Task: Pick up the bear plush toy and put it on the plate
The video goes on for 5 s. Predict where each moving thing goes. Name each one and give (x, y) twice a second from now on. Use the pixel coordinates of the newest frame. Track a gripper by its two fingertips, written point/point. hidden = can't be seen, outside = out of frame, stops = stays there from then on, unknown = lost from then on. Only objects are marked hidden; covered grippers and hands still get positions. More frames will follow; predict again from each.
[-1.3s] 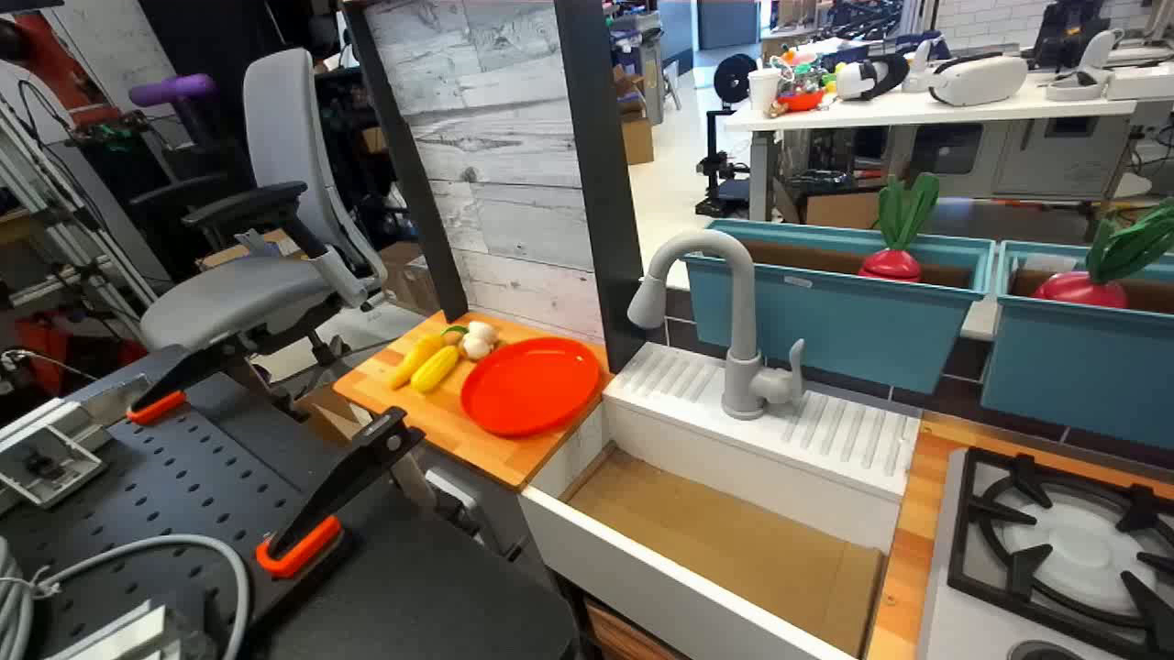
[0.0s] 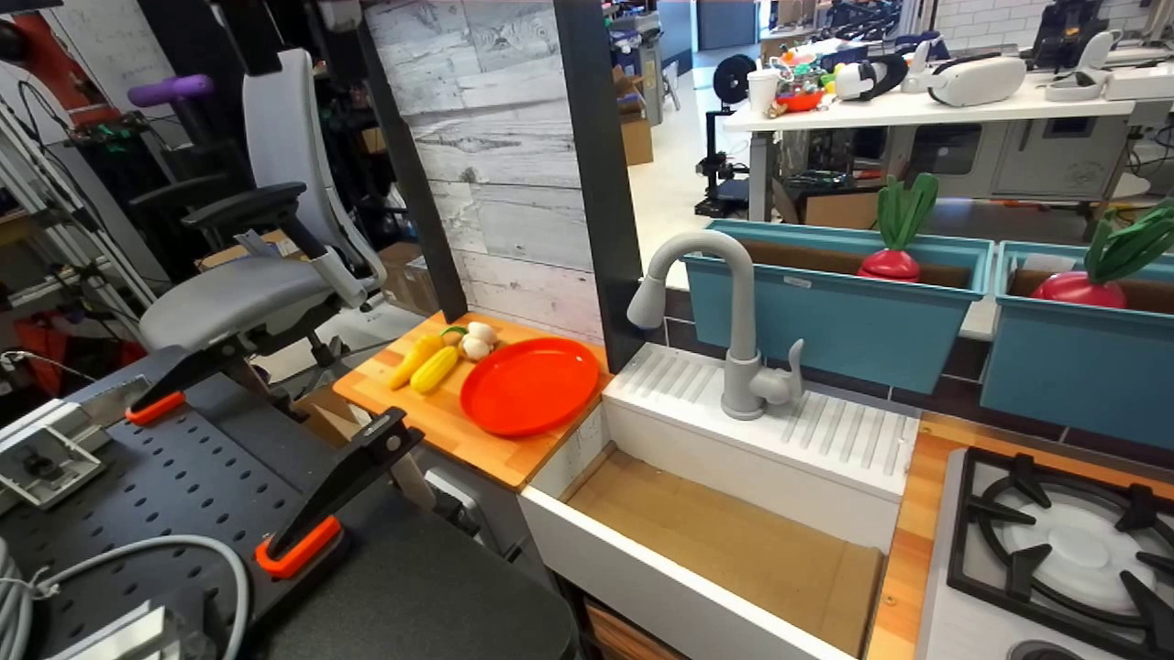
small beige bear plush toy: (479, 339) (479, 339) (479, 339) (479, 339) (479, 339) (479, 339) (479, 339) (479, 339) (481, 327) (495, 320) (517, 329)
gripper: (352, 77)/(272, 72) (414, 200)/(357, 176) (449, 267)/(403, 239) (464, 305)/(424, 278) (476, 328)/(439, 303) (494, 334)/(460, 312) (503, 342)/(479, 328) (494, 344)/(488, 340) (494, 338)/(490, 336) (511, 308)/(507, 306) (540, 330)/(535, 327)

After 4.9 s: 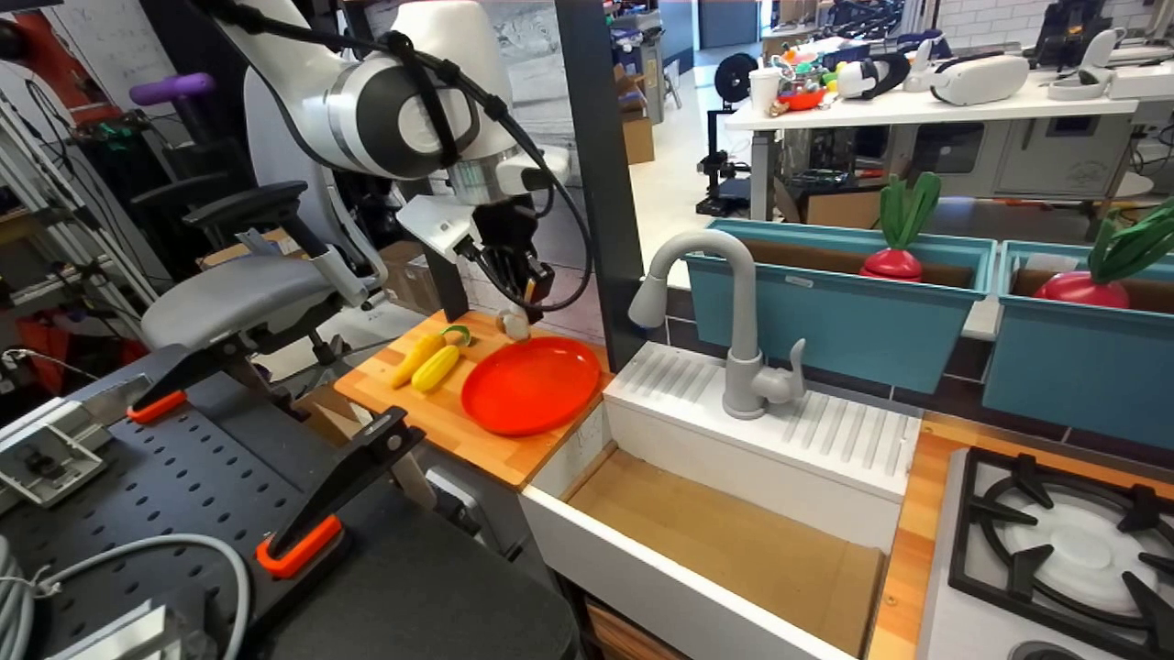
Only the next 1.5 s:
small beige bear plush toy: (514, 321) (517, 353) (520, 372) (525, 373)
gripper: (534, 321)/(530, 318) (537, 356)/(533, 353) (543, 374)/(524, 357) (543, 362)/(507, 337)

